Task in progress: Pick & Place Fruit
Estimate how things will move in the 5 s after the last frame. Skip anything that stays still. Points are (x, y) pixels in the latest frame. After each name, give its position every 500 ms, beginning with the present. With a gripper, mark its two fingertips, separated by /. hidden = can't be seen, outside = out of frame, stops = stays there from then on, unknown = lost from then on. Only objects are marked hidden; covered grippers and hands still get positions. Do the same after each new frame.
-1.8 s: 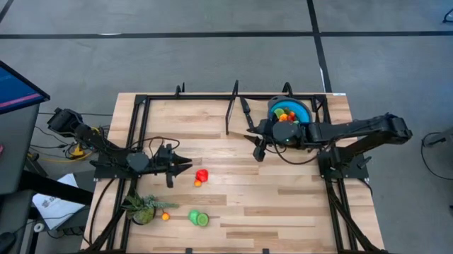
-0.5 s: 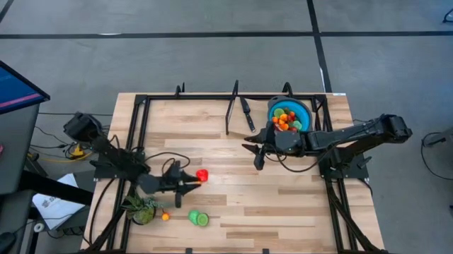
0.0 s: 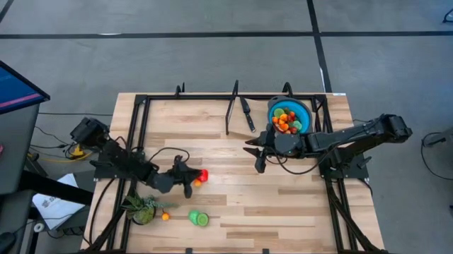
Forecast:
red toy fruit: (202, 175) (202, 175) (202, 175) (209, 178) (210, 181) (210, 181) (210, 181) (217, 183) (226, 186) stops
robot's left gripper: (201, 172)/(202, 173) (199, 177)/(199, 177) (190, 170)/(190, 170) (205, 172)/(205, 172) (209, 171)/(209, 171) (204, 180)/(204, 181) (203, 174)/(203, 174) (205, 180)/(205, 181) (220, 187)/(220, 187) (214, 173)/(214, 173) (203, 167)/(203, 167)
robot's right gripper: (243, 148)/(245, 143) (245, 146)/(246, 141) (245, 146)/(246, 142) (245, 147)/(246, 142) (246, 151)/(248, 146) (247, 151)/(249, 146) (248, 151)/(249, 146) (248, 151)/(249, 146) (249, 153)/(250, 148) (249, 157)/(250, 151) (236, 173)/(236, 163)

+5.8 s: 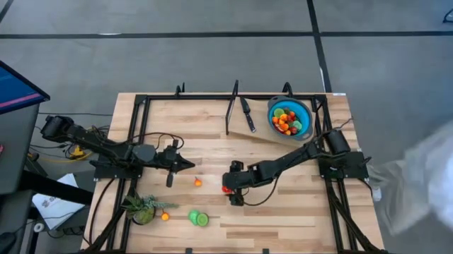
red toy fruit: (229, 186) (229, 186) (229, 185) (232, 184) (247, 175) (268, 148) (282, 123) (289, 127) stops
robot's left gripper: (195, 166)/(195, 166) (195, 166)/(195, 166) (195, 166)/(195, 166) (195, 166)/(195, 166) (195, 166)/(195, 166) (195, 166)/(195, 166) (195, 166)/(195, 166) (195, 166)/(195, 166) (195, 168)/(195, 168) (191, 177)/(191, 177) (191, 177)/(191, 177)
robot's right gripper: (226, 194)/(226, 177) (226, 193)/(227, 177) (228, 191)/(228, 180) (231, 192)/(231, 181) (244, 182)/(245, 171) (266, 157)/(269, 146) (281, 126)/(287, 117) (283, 125)/(292, 112) (268, 134)/(272, 126) (243, 158)/(243, 157) (238, 162)/(238, 162)

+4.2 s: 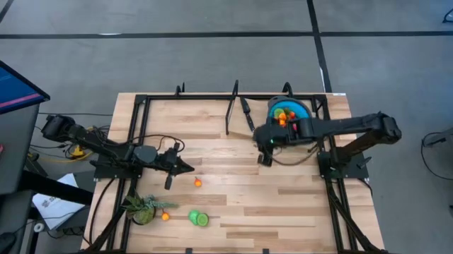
small orange fruit: (197, 183) (197, 183) (197, 183) (197, 183) (197, 183) (197, 183) (200, 180) (203, 177) (206, 172) (209, 169) (209, 169)
robot's left gripper: (194, 170)/(194, 170) (191, 177)/(191, 177) (192, 176)/(192, 176) (192, 181)/(187, 191) (196, 180)/(192, 191) (200, 179)/(196, 190) (200, 182)/(198, 188) (202, 181)/(200, 186) (210, 170)/(209, 174) stops
robot's right gripper: (255, 144)/(256, 139) (239, 160)/(239, 159) (239, 162)/(239, 162) (239, 162)/(239, 162) (239, 162)/(239, 162) (239, 163)/(239, 163) (239, 163)/(239, 163) (240, 165)/(240, 165) (242, 161)/(242, 160) (222, 170)/(222, 162) (206, 177)/(204, 163)

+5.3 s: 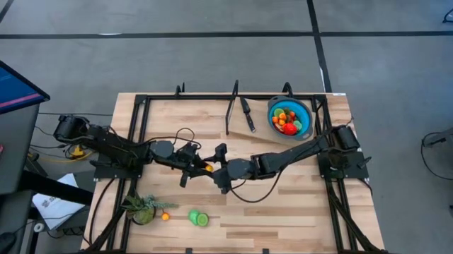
small orange fruit: (209, 169) (209, 169) (211, 169) hidden hidden hidden hidden (280, 124) hidden hidden hidden
robot's left gripper: (212, 169)/(211, 173) (212, 169)/(211, 173) (212, 163)/(212, 171) (210, 150)/(208, 160) (209, 151)/(208, 160) (208, 153)/(208, 161) (207, 159)/(206, 167) (195, 164)/(194, 172) (190, 163)/(191, 166) (186, 164)/(186, 165) (188, 160)/(187, 166)
robot's right gripper: (205, 173)/(203, 160) (206, 169)/(205, 164) (206, 170)/(205, 165) (217, 166)/(217, 161) (257, 133)/(258, 128) (278, 114)/(281, 111) (282, 117)/(290, 106) (276, 137)/(279, 128) (253, 144)/(252, 141) (243, 148)/(243, 148) (247, 149)/(247, 149)

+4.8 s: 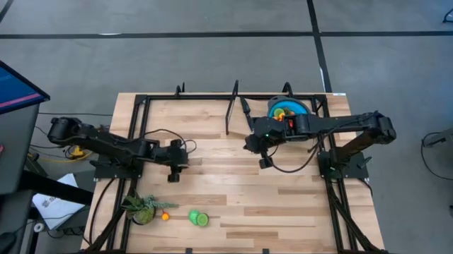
robot's left gripper: (188, 160)/(188, 166) (188, 159)/(187, 164) (188, 159)/(185, 163) (187, 163)/(184, 167) (189, 164)/(188, 167) (189, 166)/(189, 166) (198, 160)/(198, 160) (219, 144)/(219, 144) (237, 131)/(237, 131) (265, 122)/(265, 122) (277, 119)/(277, 119)
robot's right gripper: (244, 148)/(244, 148) (249, 149)/(249, 149) (253, 151)/(253, 151) (253, 152)/(253, 152) (253, 152)/(253, 152) (253, 152)/(253, 152) (253, 152)/(253, 152) (262, 153)/(262, 153) (268, 148)/(268, 148) stops

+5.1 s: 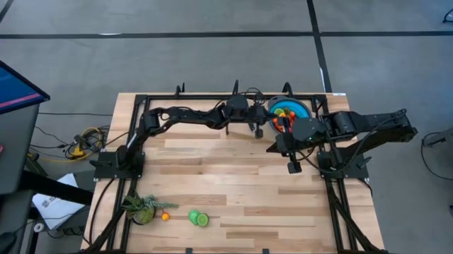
robot's left gripper: (277, 117)/(277, 117) (276, 113)/(276, 114) (277, 111)/(277, 118) (241, 144)/(241, 144) (204, 167)/(204, 167) (195, 171)/(195, 171) stops
robot's right gripper: (267, 152)/(267, 152) (267, 151)/(267, 151) (267, 153)/(267, 153) (270, 166)/(270, 166) (246, 179)/(246, 178) (216, 208)/(213, 193) (205, 220)/(201, 202) (200, 233)/(195, 216) (204, 230)/(200, 214) stops

